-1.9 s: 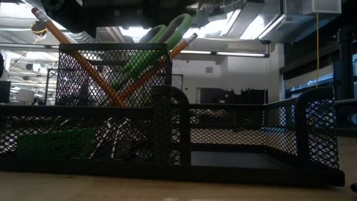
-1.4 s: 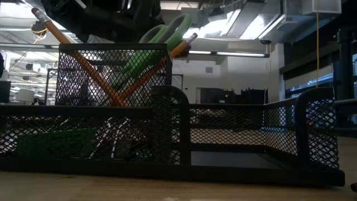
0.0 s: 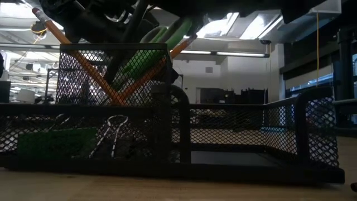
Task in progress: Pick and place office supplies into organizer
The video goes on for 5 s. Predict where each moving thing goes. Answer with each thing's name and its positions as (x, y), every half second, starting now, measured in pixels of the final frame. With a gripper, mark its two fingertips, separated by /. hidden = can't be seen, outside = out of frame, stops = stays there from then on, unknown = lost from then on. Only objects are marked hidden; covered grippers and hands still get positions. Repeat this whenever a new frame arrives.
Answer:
black mesh desk organizer: (160, 124) (160, 121) (160, 122) (159, 125) (157, 126) (156, 126) (155, 127) (159, 127) (167, 128) stops
black pen: (125, 40) (122, 38) (119, 40) (119, 42) (127, 47) (127, 53) (124, 59) (125, 65) (126, 70) stops
green-handled scissors: (148, 57) (148, 56) (148, 56) (148, 57) (152, 58) (154, 58) (153, 57) (156, 55) (160, 54) stops
right gripper: (146, 4)/(137, 1) (143, 4)/(134, 1) (142, 4)/(133, 1) (142, 3)/(133, 1) (145, 10)/(134, 7) (139, 21)/(128, 16) (136, 26)/(124, 19) (141, 25)/(128, 14) outside outside outside

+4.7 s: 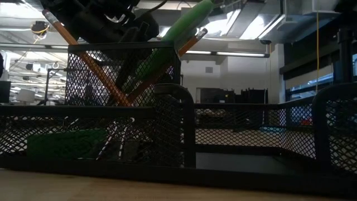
left gripper: (139, 84)/(173, 78) (139, 84)/(173, 78) (139, 84)/(173, 78) (139, 84)/(173, 78) (139, 84)/(173, 78) (139, 84)/(173, 78) (138, 84)/(171, 78) (127, 83)/(159, 77) (108, 74)/(134, 66) (104, 38)/(118, 33) (106, 18)/(114, 15)

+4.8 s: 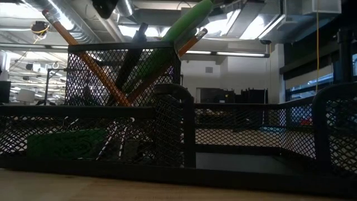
left gripper: (102, 17)/(109, 14) (113, 19)/(122, 16) (123, 21)/(132, 18) (123, 21)/(131, 18) (123, 20)/(131, 18) (123, 20)/(131, 18) (123, 20)/(131, 17) (124, 17)/(132, 15) (126, 5)/(133, 3) outside (22, 8)/(31, 7)

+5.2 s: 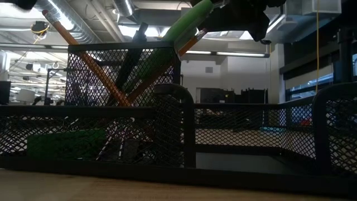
black mesh desk organizer: (169, 128) (169, 128) (170, 128) (171, 128) (171, 128) (171, 128) (171, 128) (171, 128) (175, 128) (177, 128) (178, 128)
black pen: (126, 71) (126, 71) (127, 71) (128, 71) (128, 71) (128, 71) (128, 71) (128, 71) (133, 71) (136, 71) (137, 71)
green-handled scissors: (161, 54) (161, 54) (162, 54) (163, 54) (163, 54) (163, 54) (163, 54) (164, 54) (169, 54) (172, 54) (172, 54)
black binder clip: hidden hidden hidden (87, 73) (87, 74) (91, 77) (99, 95) (97, 128) (103, 137) (106, 139) (108, 140)
left gripper: (22, 8)/(31, 7) (14, 61)/(47, 31) (47, 80)/(68, 55) (79, 99)/(88, 80) (79, 99)/(88, 80) (77, 101)/(85, 85) (80, 103)/(88, 84) (90, 103)/(93, 82) (52, 84)/(87, 54) outside outside
right gripper: (200, 30)/(192, 6) (205, 41)/(201, 18) (206, 43)/(202, 21) (208, 45)/(203, 25) (209, 47)/(204, 27) (209, 47)/(205, 28) (209, 47)/(205, 28) (210, 47)/(207, 28) (213, 46)/(212, 24) outside outside

